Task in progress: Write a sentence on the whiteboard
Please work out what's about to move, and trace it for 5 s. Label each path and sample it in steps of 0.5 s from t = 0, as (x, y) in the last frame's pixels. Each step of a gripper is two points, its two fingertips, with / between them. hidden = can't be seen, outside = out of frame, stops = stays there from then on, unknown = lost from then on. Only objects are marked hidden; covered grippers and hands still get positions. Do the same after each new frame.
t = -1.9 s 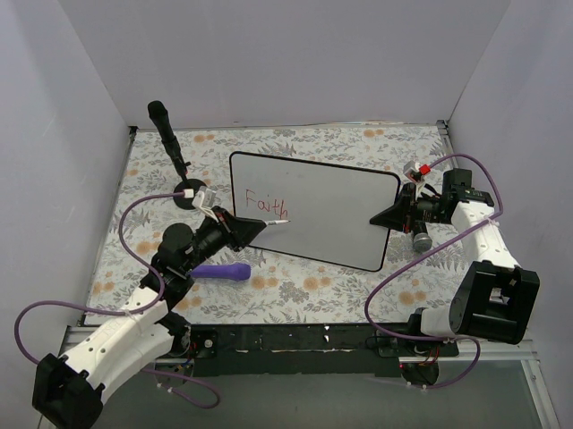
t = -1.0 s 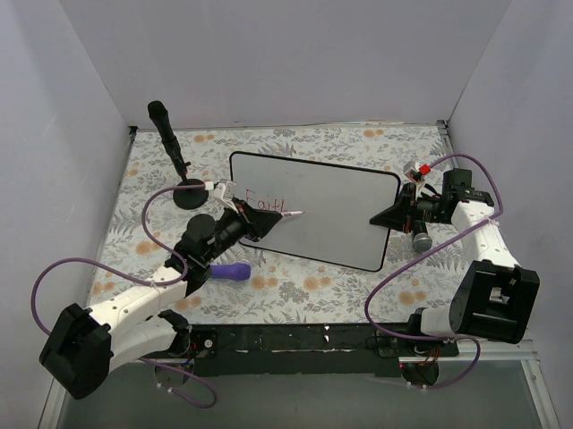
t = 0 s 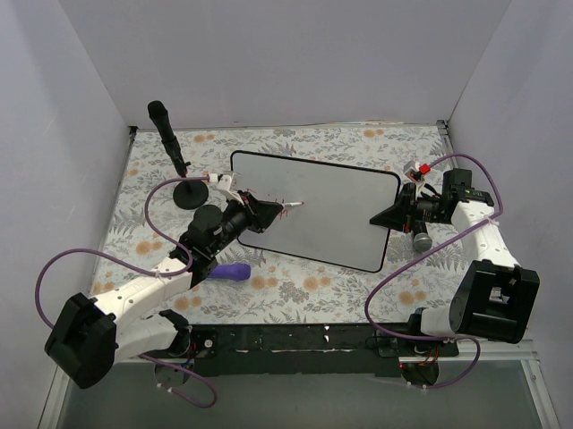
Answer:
white marker with red tip: (285, 206) (283, 206) (281, 206) (283, 209) (286, 209) (282, 213) (285, 211) (288, 208) (290, 207) (287, 214) (285, 219)
robot's left gripper: (279, 204)/(281, 204) (278, 205)/(280, 205) (277, 206)/(278, 206) (278, 208)/(279, 208) (281, 207)/(283, 207) (278, 212)/(279, 212) (277, 217)/(278, 217) (283, 208)/(284, 209) (285, 204)/(287, 204) (282, 215)/(284, 216) (282, 217)/(283, 217)

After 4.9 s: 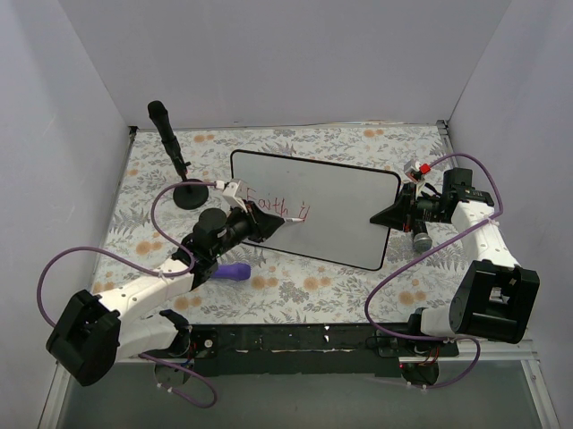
white marker with red tip: (285, 220) (288, 210) (290, 209) (294, 209) (294, 214) (291, 217) (287, 212) (277, 215) stops
robot's left gripper: (281, 219)/(283, 219) (284, 209)/(285, 210) (285, 208)/(286, 208) (290, 206)/(292, 206) (290, 209)/(291, 210) (288, 217)/(289, 217) (283, 208)/(284, 209) (271, 215)/(272, 215) stops

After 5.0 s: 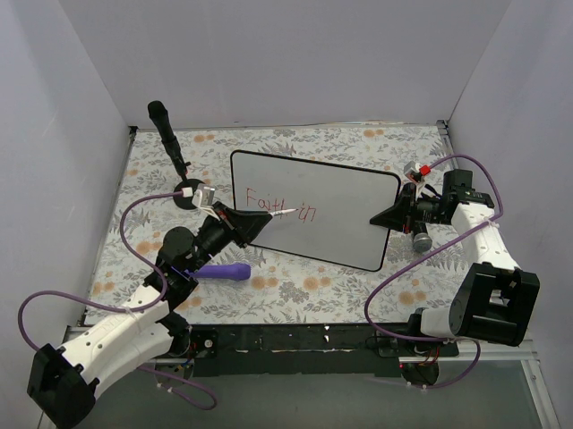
white marker with red tip: (275, 214) (286, 222) (302, 219) (304, 216) (305, 216) (306, 217) (307, 220) (311, 218) (314, 215) (314, 217) (308, 229)
robot's left gripper: (269, 213)/(270, 214) (282, 221)/(283, 221) (298, 218)/(299, 218) (301, 214)/(302, 214) (301, 213)/(303, 213) (301, 215)/(303, 216) (302, 218)/(304, 218) (307, 217)/(309, 218) (309, 212)/(311, 213) (309, 214)/(311, 215) (305, 227)/(306, 227)

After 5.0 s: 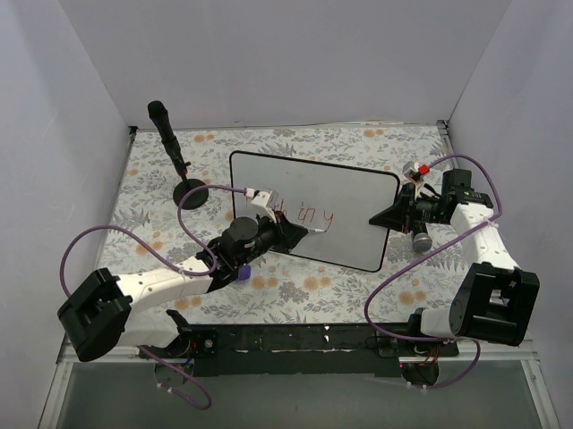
white marker with red tip: (307, 230) (304, 230) (302, 220) (304, 225) (308, 229) (319, 224) (321, 220) (323, 216) (323, 219) stops
robot's left gripper: (304, 228)/(306, 228) (300, 227)/(302, 228) (297, 219)/(299, 220) (296, 228)/(298, 229) (305, 229)/(306, 230) (316, 222)/(318, 223) (315, 215)/(317, 216) (319, 213)/(320, 214) (319, 216)/(321, 217) stops

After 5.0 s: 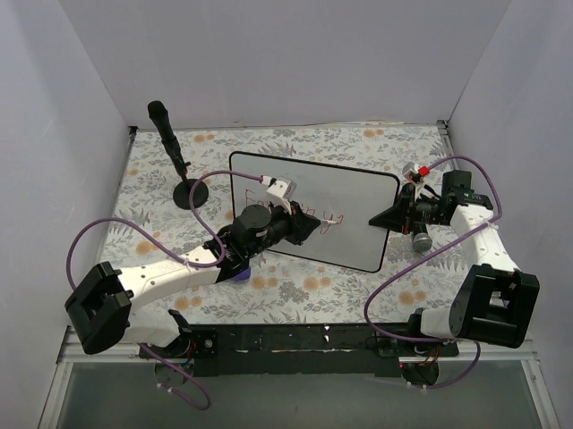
white marker with red tip: (321, 222) (321, 219) (321, 215) (327, 211) (329, 215) (328, 215) (327, 217) (328, 221) (329, 221) (332, 217) (333, 215)
robot's left gripper: (316, 218)/(318, 219) (316, 215)/(318, 216) (318, 211)/(320, 212) (322, 209)/(323, 210) (326, 213)/(327, 214) (323, 212)/(325, 213) (322, 214)/(324, 215) (325, 220)/(326, 221) (325, 218)/(327, 219) (328, 213)/(330, 214) (328, 213)/(330, 213)

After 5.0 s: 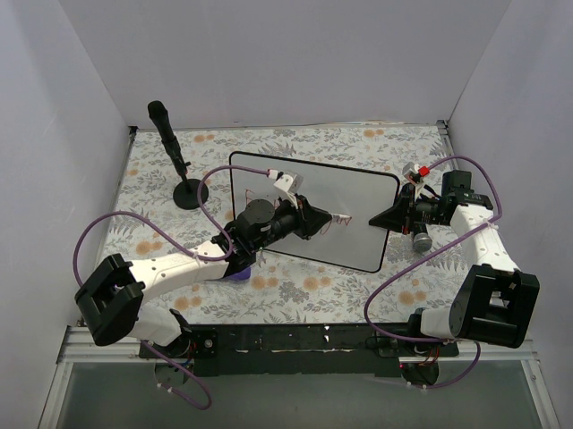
white marker with red tip: (333, 215) (330, 223) (330, 223) (329, 225) (310, 213) (296, 227) (296, 230) (303, 233) (305, 231) (303, 226) (317, 231)
robot's left gripper: (328, 213)/(330, 214) (326, 220)/(327, 221) (327, 222)/(329, 223) (326, 223)/(327, 224) (304, 211)/(305, 212) (289, 227)/(291, 228) (290, 229)/(292, 230) (299, 232)/(300, 233) (300, 230)/(301, 231) (294, 226)/(295, 226) (316, 228)/(317, 229)

